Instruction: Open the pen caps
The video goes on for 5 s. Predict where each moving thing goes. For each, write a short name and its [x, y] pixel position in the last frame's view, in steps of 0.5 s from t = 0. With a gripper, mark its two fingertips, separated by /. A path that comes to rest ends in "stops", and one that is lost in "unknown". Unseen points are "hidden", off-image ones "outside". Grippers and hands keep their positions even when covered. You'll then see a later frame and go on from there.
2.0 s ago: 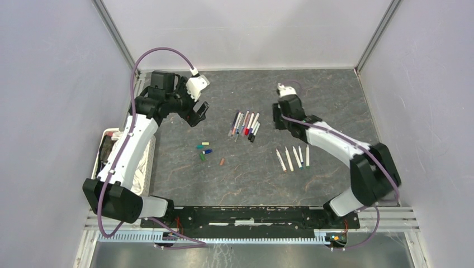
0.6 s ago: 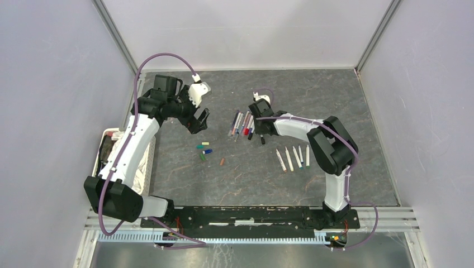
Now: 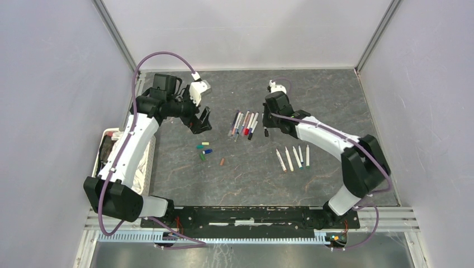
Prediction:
white marker with black tip: [266, 123] [240, 114] [227, 109] [225, 108] [221, 116] hidden hidden hidden hidden hidden hidden
black marker cap: [267, 133] [240, 127] [227, 124] [224, 122] [215, 127] hidden hidden hidden hidden hidden hidden
robot's left gripper: [200, 112]/[212, 127] [215, 118]/[224, 129] [221, 120]/[227, 130] [225, 126]/[225, 127] [216, 128]/[217, 129] [206, 144]/[206, 145] [207, 148]/[207, 150] [207, 148]/[207, 150] [211, 141]/[210, 155] [220, 146]/[218, 160] [220, 152]/[220, 154]
robot's right gripper: [265, 120]/[265, 120] [237, 110]/[237, 110] [226, 107]/[226, 107] [226, 106]/[226, 106] [229, 108]/[235, 108] [222, 124]/[230, 123] [215, 144]/[220, 144] [216, 151]/[217, 151] [225, 157]/[225, 157] [227, 154]/[227, 154] [226, 153]/[227, 152]

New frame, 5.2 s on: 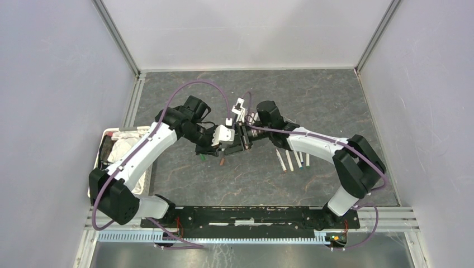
white marker with black tip: hidden [230, 154] [231, 155] [241, 154] [267, 147] [293, 149] [305, 154] [309, 157] stops
robot's left gripper: [219, 153]/[219, 155] [217, 155]/[217, 157] [216, 156]/[215, 157] [214, 150]/[214, 151] [205, 143]/[205, 144] [213, 148]/[213, 151] [213, 143]/[214, 151] [198, 100]/[209, 117] [181, 90]/[197, 105] [189, 108]/[204, 122] [191, 113]/[205, 126]
robot's right gripper: [224, 153]/[225, 152] [223, 154]/[223, 154] [221, 158]/[221, 158] [231, 156]/[231, 156] [258, 155]/[258, 155] [289, 150]/[289, 150] [301, 147]/[301, 147] [304, 150]/[306, 150] [301, 147]/[306, 148] [259, 123]/[266, 122] [252, 131]/[258, 130]

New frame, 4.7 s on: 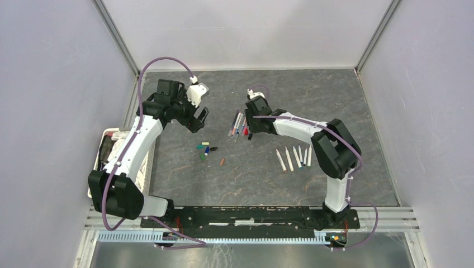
white marker with black tip: [254, 128] [255, 129] [258, 128] [259, 128] [262, 129] [250, 119] [233, 110] [227, 110] [226, 112] [223, 128] hidden
black marker cap: [250, 137] [252, 138] [257, 138] [259, 137] [263, 139] [250, 131] [233, 124] [225, 123] [221, 123] hidden hidden
robot's left gripper: [189, 111]/[203, 125] [191, 114]/[205, 127] [194, 118]/[207, 131] [198, 120]/[210, 134] [199, 121]/[210, 135] [209, 121]/[218, 135] [223, 123]/[231, 135] [226, 126]/[228, 130] [224, 127]/[225, 128] [212, 138]/[213, 139] [211, 146]/[211, 147]
robot's right gripper: [251, 128]/[258, 127] [253, 132]/[258, 131] [258, 133]/[261, 132] [260, 131]/[264, 130] [260, 128]/[260, 128] [259, 120]/[259, 120] [228, 110]/[228, 110] [227, 111]/[227, 111] [229, 113]/[231, 113] [236, 103]/[247, 102] [226, 136]/[233, 134]

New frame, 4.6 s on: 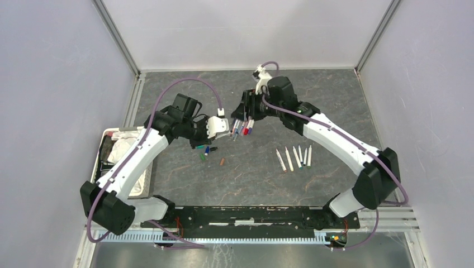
white marker with black tip: [221, 134] hidden hidden hidden hidden [232, 155] [231, 156] [232, 155] [244, 154] [266, 152] [287, 151]
robot's left gripper: [211, 140]/[212, 142] [211, 148]/[211, 149] [210, 149]/[210, 150] [209, 150]/[208, 152] [217, 145]/[215, 155] [221, 152]/[220, 159] [220, 155]/[219, 156] [219, 154]/[219, 156] [218, 148]/[218, 150] [208, 144]/[208, 145] [215, 157]/[215, 159]
robot's right gripper: [232, 115]/[242, 113] [224, 138]/[231, 136] [220, 150]/[224, 149] [219, 155]/[219, 155] [229, 160]/[229, 160] [227, 157]/[227, 157] [225, 157]/[226, 156] [222, 159]/[222, 158] [230, 155]/[230, 155] [252, 154]/[252, 154] [283, 148]/[283, 148]

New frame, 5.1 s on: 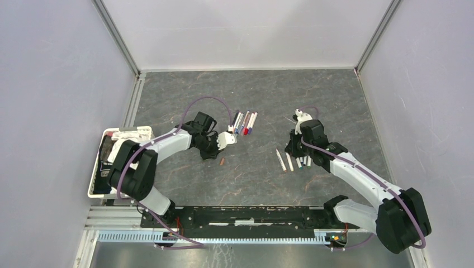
cream marker with purple tip: [254, 121] [254, 121] [254, 121] [254, 121] [254, 121] [254, 121] [257, 121] [262, 122] [259, 121] [248, 117] [236, 115]
purple marker cap: [250, 131] [250, 131] [250, 131] [250, 131] [250, 131] [250, 131] [257, 132] [264, 133] [262, 133] [249, 132] [235, 132]
robot's left gripper: [215, 156]/[216, 157] [214, 142]/[218, 154] [196, 99]/[209, 115] [183, 94]/[200, 108] [184, 98]/[201, 109] [186, 110]/[202, 121] [187, 110]/[203, 121] [190, 114]/[205, 125] [192, 117]/[206, 128] [197, 116]/[211, 126] [213, 120]/[222, 131]
robot's right gripper: [287, 149]/[287, 149] [290, 146]/[290, 146] [292, 150]/[293, 150] [290, 147]/[295, 147] [260, 115]/[264, 114] [252, 118]/[256, 118] [257, 121]/[260, 121] [265, 124]/[265, 124] [268, 122]/[269, 122] [252, 120]/[253, 120] [236, 117]/[236, 117]

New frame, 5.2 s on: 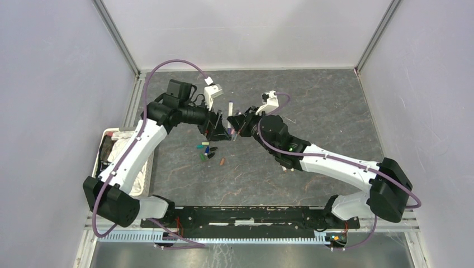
cream marker with purple tip: [230, 115] [231, 113] [227, 116] [223, 127] hidden hidden hidden hidden hidden [233, 156] [243, 154]
purple marker cap: [229, 131] [226, 129] [219, 129] hidden hidden hidden hidden hidden hidden hidden hidden
robot's left gripper: [222, 125]/[231, 137] [225, 130]/[230, 136] [224, 132]/[224, 132] [204, 139]/[204, 139] [207, 147]/[207, 147] [207, 149]/[207, 149] [208, 147]/[208, 151] [216, 153]/[215, 158] [217, 158]/[217, 159] [216, 157]/[215, 159] [219, 147]/[219, 149]
robot's right gripper: [231, 117]/[231, 117] [228, 115]/[228, 115] [231, 115]/[232, 115] [235, 107]/[244, 106] [219, 143]/[225, 141] [216, 150]/[218, 150] [218, 155]/[219, 155] [223, 158]/[223, 157] [224, 160]/[225, 158] [218, 159]/[219, 158] [226, 151]/[226, 151]

